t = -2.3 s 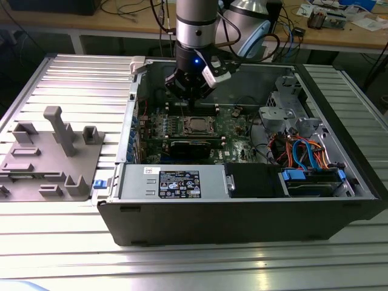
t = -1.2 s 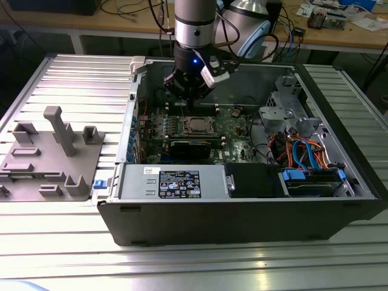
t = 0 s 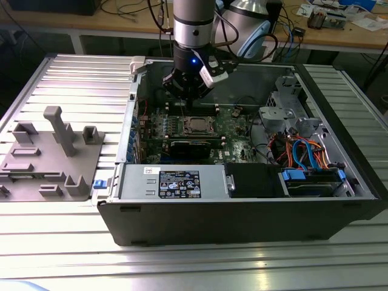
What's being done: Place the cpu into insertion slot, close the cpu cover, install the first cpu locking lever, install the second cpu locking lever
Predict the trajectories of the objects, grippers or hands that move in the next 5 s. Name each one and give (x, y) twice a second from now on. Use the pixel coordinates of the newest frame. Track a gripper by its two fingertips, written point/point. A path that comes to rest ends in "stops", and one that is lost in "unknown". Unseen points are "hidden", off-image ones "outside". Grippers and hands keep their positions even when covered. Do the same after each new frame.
gripper: (188, 109)/(188, 109) (188, 109)/(187, 109) (187, 109)/(187, 109) (187, 109)/(187, 109) (185, 108)/(185, 108) (184, 108)/(184, 108) (183, 108)/(183, 108) (183, 108)/(182, 108) stops

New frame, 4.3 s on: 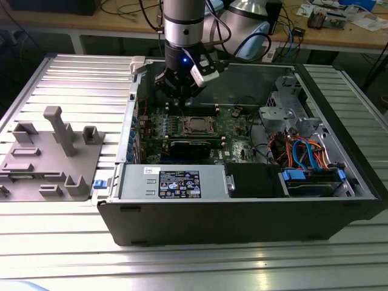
gripper: (181, 108)/(181, 108) (181, 107)/(180, 107) (178, 107)/(178, 107) (176, 106)/(176, 106) (174, 104)/(174, 104) (173, 101)/(173, 101) (173, 100)/(173, 100) (177, 99)/(177, 99) stops

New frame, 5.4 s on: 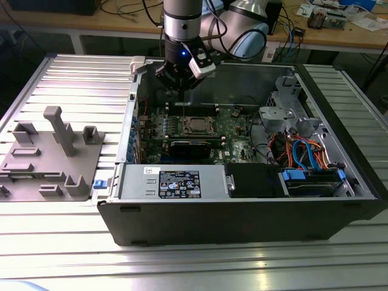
metal CPU locking lever: (184, 109) (184, 109) (189, 110) (196, 112) stops

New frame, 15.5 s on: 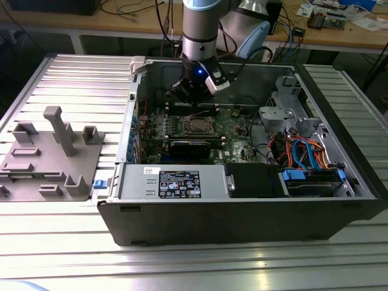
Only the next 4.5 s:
gripper: (194, 111)/(193, 111) (196, 112)/(196, 112) (198, 113)/(198, 113) (200, 113)/(200, 113) stops

